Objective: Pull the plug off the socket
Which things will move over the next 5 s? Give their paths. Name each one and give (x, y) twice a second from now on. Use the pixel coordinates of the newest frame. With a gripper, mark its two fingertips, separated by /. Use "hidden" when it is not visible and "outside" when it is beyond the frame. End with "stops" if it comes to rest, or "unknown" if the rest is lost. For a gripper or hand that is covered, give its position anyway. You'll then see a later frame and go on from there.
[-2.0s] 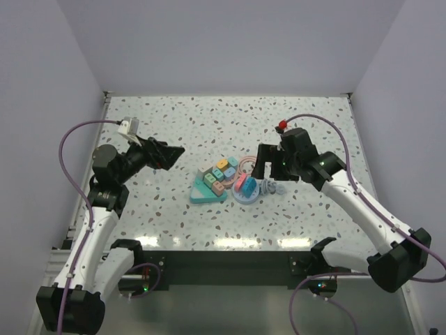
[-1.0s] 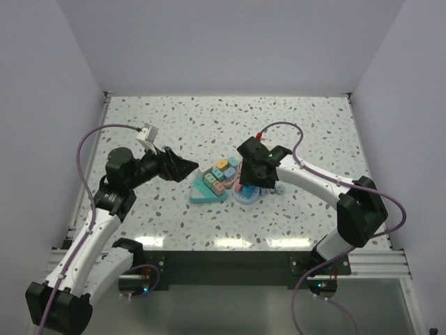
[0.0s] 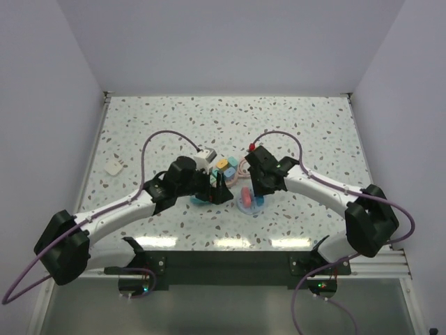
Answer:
round blue socket: (249, 202) (257, 207) (256, 207) (256, 204) (260, 200) (262, 195) (256, 194) (250, 194) (247, 194) stops
bright blue plug: (259, 198) (265, 199) (265, 198) (265, 197) (267, 195) (270, 190) hidden hidden (329, 187) (329, 187) hidden
bright pink plug: (246, 198) (257, 204) (259, 207) (257, 208) (254, 209) (258, 204) (254, 198) (250, 195) (248, 195) stops
robot's left gripper: (215, 189)/(232, 195) (222, 183)/(240, 190) (239, 188)/(253, 196) (246, 191)/(256, 199) (250, 196)/(253, 198) (251, 192)/(255, 194) (245, 184)/(250, 185) (247, 178)/(252, 179) (241, 183)/(246, 183) stops
robot's right gripper: (256, 193)/(260, 193) (263, 198)/(266, 195) (262, 198)/(265, 195) (263, 195)/(265, 193) (263, 195)/(265, 193) (264, 193)/(267, 190) (268, 173)/(272, 170) (327, 170)/(331, 170) (324, 178)/(344, 184) (273, 166)/(292, 168) (243, 193)/(256, 186)

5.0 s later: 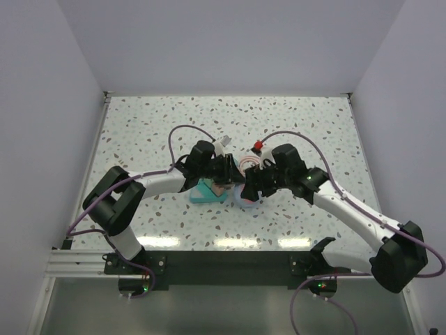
round blue socket: (247, 195) (249, 193) (250, 195) (251, 198) (252, 201) (213, 163) (148, 154) (133, 159) (134, 161) (134, 161) (136, 159)
bright pink plug: (247, 195) (250, 188) (252, 190) (253, 191) hidden (312, 179) (316, 183) stops
robot's left gripper: (241, 181)/(246, 180) (244, 179)/(249, 178) (249, 183)/(259, 182) (253, 186)/(257, 187) (252, 190)/(256, 190) (197, 130)/(202, 129) (139, 147)/(144, 143) (123, 153)/(128, 147) (114, 156)/(127, 141) (96, 165)/(112, 151) (102, 173)/(117, 163)
robot's right gripper: (241, 195)/(254, 188) (249, 193)/(252, 191) (252, 197)/(255, 195) (254, 198)/(257, 196) (293, 173)/(297, 173) (314, 183)/(318, 184) (311, 181)/(326, 184) (286, 170)/(309, 175) (255, 176)/(277, 174) (250, 179)/(271, 176) (247, 180)/(268, 177)

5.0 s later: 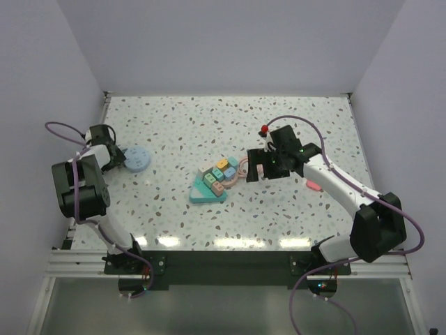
robot's left gripper: (102, 173)/(118, 163) (107, 171)/(121, 164) (143, 152)/(158, 148) (247, 167)/(260, 172) (287, 186)/(299, 190) (290, 181)/(308, 186) (262, 146)/(283, 151) (196, 148)/(218, 147) (173, 157)/(196, 152) (168, 161)/(190, 156) (167, 163)/(190, 157)
robot's right gripper: (247, 180)/(268, 177) (247, 181)/(267, 178) (254, 171)/(277, 171) (321, 140)/(344, 158) (323, 152)/(346, 170) (320, 151)/(343, 169) (298, 155)/(322, 165) (292, 181)/(293, 181) (296, 189)/(296, 189) (304, 177)/(304, 177) (291, 193)/(291, 193)

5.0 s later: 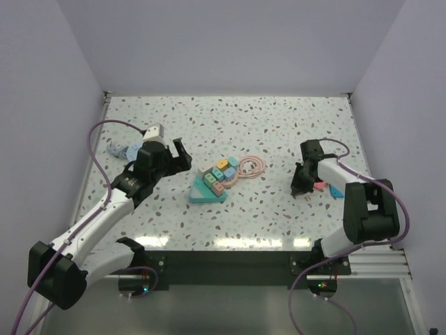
white plug: (302, 191) (311, 188) (311, 188) (311, 188) (311, 188) (311, 188) (311, 188) (311, 188) (311, 188) hidden hidden
round pink socket: (226, 177) (226, 177) (226, 177) (226, 177) (225, 178) (223, 181) (234, 192) (239, 194) (250, 194) (247, 190) (247, 190)
pale blue cube plug: (230, 173) (230, 173) (230, 173) (230, 173) (229, 174) (227, 177) (238, 186) hidden hidden hidden hidden
teal cube plug: (233, 162) (233, 162) (233, 162) hidden hidden (226, 164) (230, 176) (236, 177) (251, 175) (254, 172) (254, 172)
yellow cube plug: (222, 165) (222, 165) (222, 165) (222, 165) (221, 165) (217, 170) (228, 185) (234, 188) (248, 187) stops
turquoise USB plug: (217, 174) (217, 174) (217, 174) (217, 174) (217, 175) (217, 182) (234, 196) (243, 197) (255, 197) stops
robot's left gripper: (167, 163)/(190, 157) (168, 168)/(190, 163) (168, 168)/(190, 163) (167, 172)/(188, 166) (166, 174)/(187, 168) (172, 176)/(193, 172) (181, 167)/(202, 165) (187, 167)/(206, 166) (214, 179)/(231, 178) (225, 181)/(241, 177) (239, 179)/(246, 178)
robot's right gripper: (293, 193)/(293, 193) (287, 182)/(287, 182) (236, 166)/(250, 168) (230, 165)/(242, 171) (226, 169)/(234, 174) (224, 174)/(232, 176) (235, 185)/(243, 183) (241, 189)/(248, 187) (257, 184)/(264, 184) (254, 187)/(260, 188) (253, 186)/(259, 186)

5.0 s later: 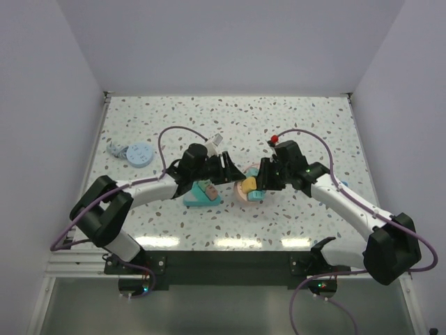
round pink socket: (247, 190) (250, 188) (253, 183) (255, 174) (248, 174) (232, 180) (233, 179) (233, 182) (235, 184) stops
teal cube plug: (254, 172) (256, 170) (259, 165) (261, 155) (253, 156) (239, 164) (242, 164) (242, 167) (244, 168) stops
yellow cube plug: (249, 184) (251, 182) (254, 178) (256, 168) (249, 168) (235, 173) (236, 173) (236, 176) (237, 177) (237, 179) (238, 181)
turquoise USB plug: (255, 195) (258, 193) (261, 189) (263, 180) (256, 179) (239, 184) (240, 184) (239, 187) (240, 189) (241, 191) (241, 193)
robot's left gripper: (238, 179)/(246, 178) (241, 179)/(246, 178) (244, 172)/(249, 171) (245, 161)/(250, 160) (240, 162)/(244, 161) (223, 166)/(228, 165) (226, 164)/(231, 163) (226, 167)/(230, 166) (228, 168)/(233, 167) stops
robot's right gripper: (253, 186)/(259, 187) (255, 185)/(262, 185) (260, 179)/(267, 179) (264, 167)/(271, 166) (258, 168)/(265, 168) (275, 146)/(283, 146) (304, 173)/(311, 175) (304, 167)/(326, 175) (269, 153)/(289, 159) (242, 166)/(260, 170) (236, 172)/(249, 174)

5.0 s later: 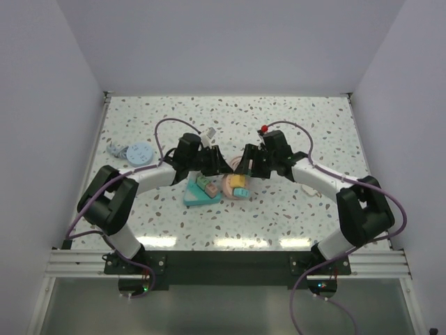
teal cube plug: (246, 171) (251, 166) (301, 171) (300, 180) (298, 182) (298, 182) hidden hidden (298, 182) stops
yellow cube plug: (238, 181) (238, 181) (238, 181) (239, 179) (239, 179) (241, 178) (241, 178) (243, 175) (250, 169) (295, 175) (311, 177)
robot's left gripper: (228, 171)/(233, 171) (228, 172)/(233, 172) (228, 172)/(233, 171) (229, 170)/(234, 169) (230, 170)/(234, 169) (231, 169)/(235, 167) (231, 169)/(239, 166) (232, 174)/(240, 171) stops
robot's right gripper: (236, 172)/(249, 174) (246, 163)/(255, 165) (297, 166)/(308, 170) (300, 170)/(317, 175) (261, 160)/(277, 162) (236, 178)/(248, 178) (235, 178)/(241, 178) (235, 179)/(241, 179) (238, 173)/(244, 172) (300, 170)/(307, 172) (300, 169)/(322, 177)

